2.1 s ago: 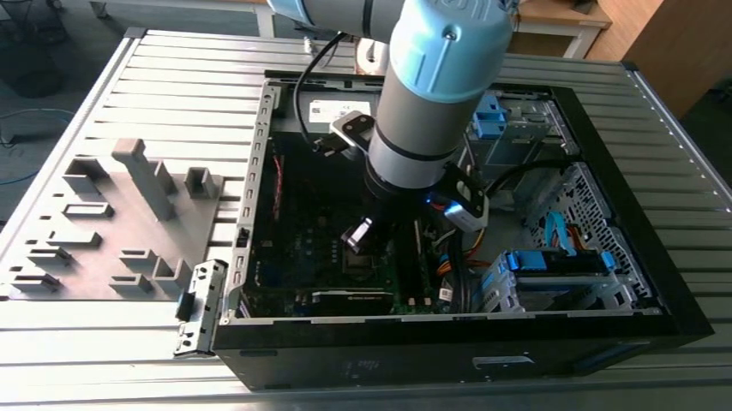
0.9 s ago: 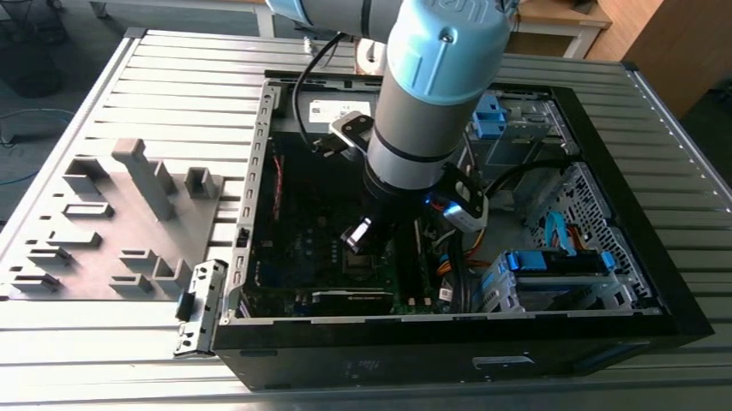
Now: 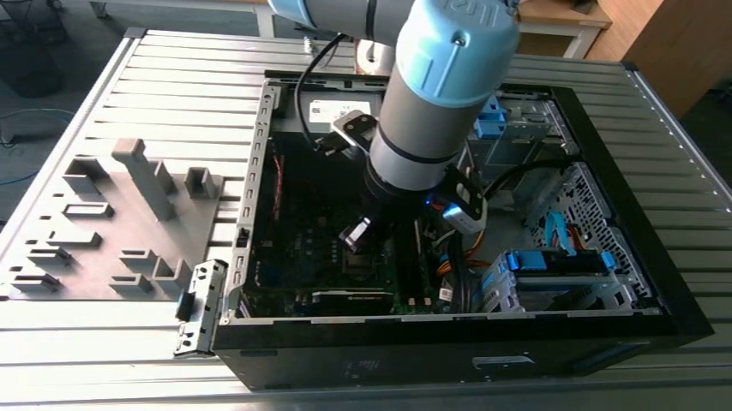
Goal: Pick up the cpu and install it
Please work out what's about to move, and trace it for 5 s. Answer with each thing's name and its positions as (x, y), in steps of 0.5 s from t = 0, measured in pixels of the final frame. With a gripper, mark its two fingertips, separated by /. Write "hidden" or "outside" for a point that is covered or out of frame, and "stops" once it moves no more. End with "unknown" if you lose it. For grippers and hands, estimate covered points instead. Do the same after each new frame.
gripper: (374, 250)/(374, 251) (374, 251)/(374, 251) (374, 249)/(374, 250) (375, 246)/(375, 246) (376, 242)/(375, 243) (375, 240)/(375, 240) (375, 236)/(375, 236) (375, 230)/(375, 230) (375, 229)/(375, 229) (379, 229)/(379, 229) (382, 230)/(381, 230)

